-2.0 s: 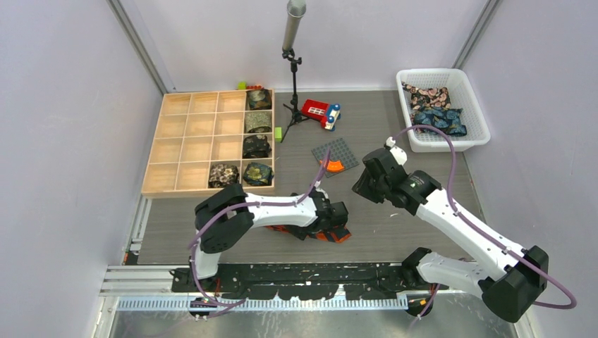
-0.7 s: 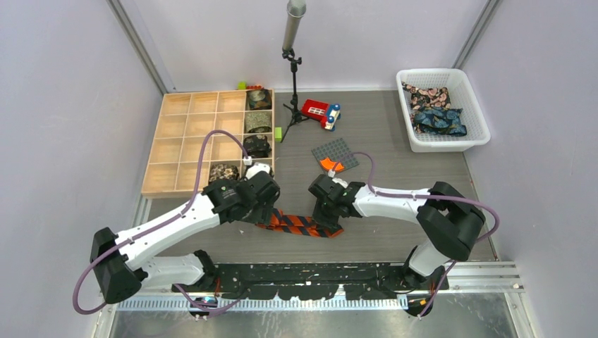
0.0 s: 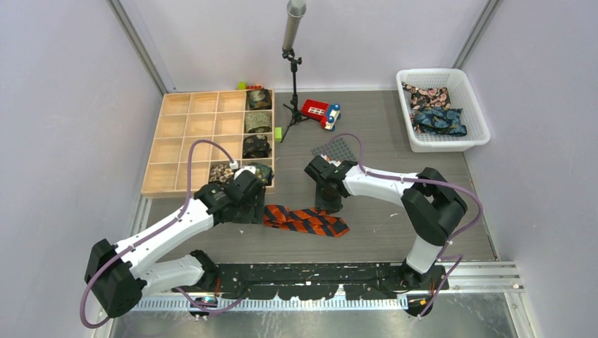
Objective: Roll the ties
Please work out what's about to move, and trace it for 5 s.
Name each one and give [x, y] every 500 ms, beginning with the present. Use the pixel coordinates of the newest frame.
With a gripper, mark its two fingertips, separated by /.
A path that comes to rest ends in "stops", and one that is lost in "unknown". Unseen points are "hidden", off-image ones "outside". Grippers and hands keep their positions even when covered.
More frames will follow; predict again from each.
orange and navy striped tie: [305, 221] [305, 221] [305, 221] [305, 221] [305, 221] [306, 221] [305, 221] [294, 220] [287, 219] [287, 221] [290, 223]
robot's left gripper: [239, 217]/[260, 218] [238, 214]/[257, 211] [245, 213]/[262, 210] [255, 220]/[271, 216] [263, 220]/[278, 216] [269, 221]/[282, 217] [271, 220]/[277, 218] [259, 218]/[266, 216] [251, 213]/[260, 214] [255, 211]/[263, 214] [266, 212]/[273, 216]
robot's right gripper: [320, 211]/[327, 211] [290, 205]/[298, 205] [279, 208]/[285, 209] [283, 212]/[289, 213] [284, 213]/[290, 213] [284, 213]/[290, 213] [283, 208]/[292, 209] [294, 215]/[301, 216] [309, 210]/[316, 211] [330, 194]/[351, 201] [349, 188]/[370, 197]

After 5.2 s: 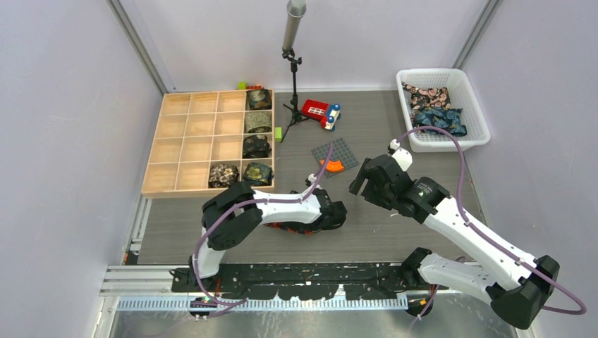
robot's left gripper: [273, 214]/[280, 218] [276, 216]/[285, 222] [280, 216]/[295, 225] [273, 211]/[292, 219] [245, 211]/[265, 215] [231, 210]/[253, 211] [240, 216]/[261, 214] [254, 219]/[274, 215] [262, 220]/[280, 215] [268, 221]/[285, 216] [275, 219]/[289, 214]
robot's right gripper: [352, 186]/[373, 196] [353, 187]/[374, 196] [348, 187]/[369, 196] [318, 208]/[338, 215] [302, 222]/[319, 227] [301, 222]/[316, 226] [306, 209]/[320, 210] [288, 209]/[301, 209] [288, 213]/[296, 213] [292, 216]/[299, 216] [293, 215]/[299, 215]

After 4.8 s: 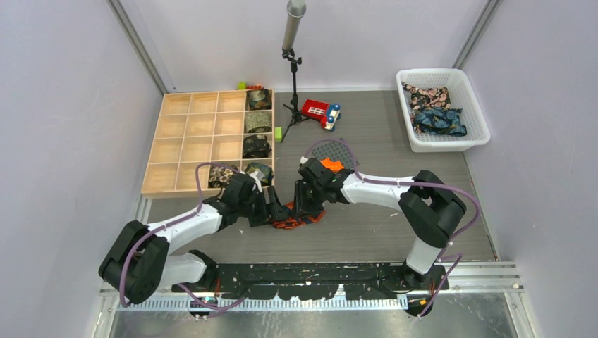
orange and navy striped tie: [298, 216] [298, 216] [294, 215] [288, 216] [282, 217] [277, 218] [279, 220] [281, 221] [280, 220] [286, 217] [284, 212]
robot's left gripper: [272, 221]/[288, 216] [282, 218]/[287, 215] [274, 218]/[281, 216] [266, 216]/[274, 215] [260, 212]/[268, 214] [264, 210]/[271, 213] [277, 212]/[283, 216] [279, 211]/[291, 219] [282, 207]/[301, 216] [265, 227]/[271, 229] [271, 236]/[273, 236]
robot's right gripper: [293, 215]/[299, 215] [294, 213]/[301, 214] [307, 210]/[314, 211] [305, 221]/[312, 221] [327, 206]/[334, 207] [346, 200]/[354, 202] [354, 199]/[361, 201] [354, 199]/[361, 201] [351, 184]/[358, 186] [310, 174]/[313, 175] [286, 187]/[287, 187]

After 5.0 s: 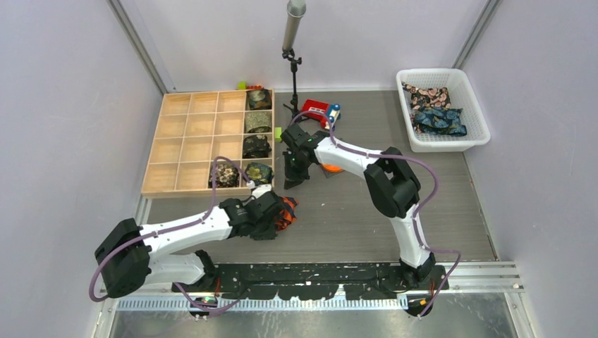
robot's left gripper: [271, 236]/[274, 236] [278, 230]/[279, 230] [276, 227]/[277, 227] [273, 222]/[275, 223] [261, 222]/[277, 224] [250, 211]/[275, 212] [259, 213]/[281, 211] [267, 220]/[285, 217] [257, 218]/[280, 215] [268, 212]/[289, 210] [271, 219]/[292, 217]
robot's right gripper: [286, 188]/[287, 188] [279, 203]/[279, 203] [277, 205]/[278, 205] [277, 205]/[277, 205] [281, 202]/[281, 202] [298, 197]/[304, 197] [316, 208]/[323, 209] [316, 215]/[322, 216] [305, 223]/[311, 224] [302, 221]/[308, 222] [299, 223]/[304, 224]

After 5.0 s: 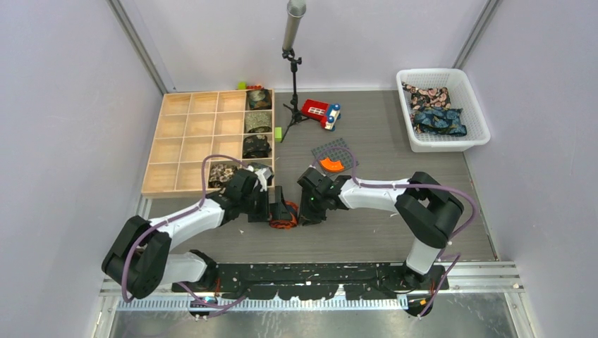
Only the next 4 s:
orange and navy striped tie: [284, 215] [284, 213] [288, 211] [281, 196] [252, 157] [241, 153] [231, 150] stops
robot's left gripper: [271, 220]/[291, 218] [272, 221]/[292, 218] [284, 217]/[292, 216] [278, 216]/[286, 215] [247, 170]/[257, 167] [230, 146]/[239, 143] [228, 153]/[237, 150] [218, 160]/[240, 154] [200, 134]/[227, 126]
robot's right gripper: [298, 223]/[303, 223] [292, 221]/[296, 222] [300, 221]/[303, 221] [317, 212]/[322, 212] [321, 208]/[325, 209] [323, 211]/[327, 211] [324, 211]/[328, 211] [325, 209]/[329, 210] [319, 184]/[337, 185]

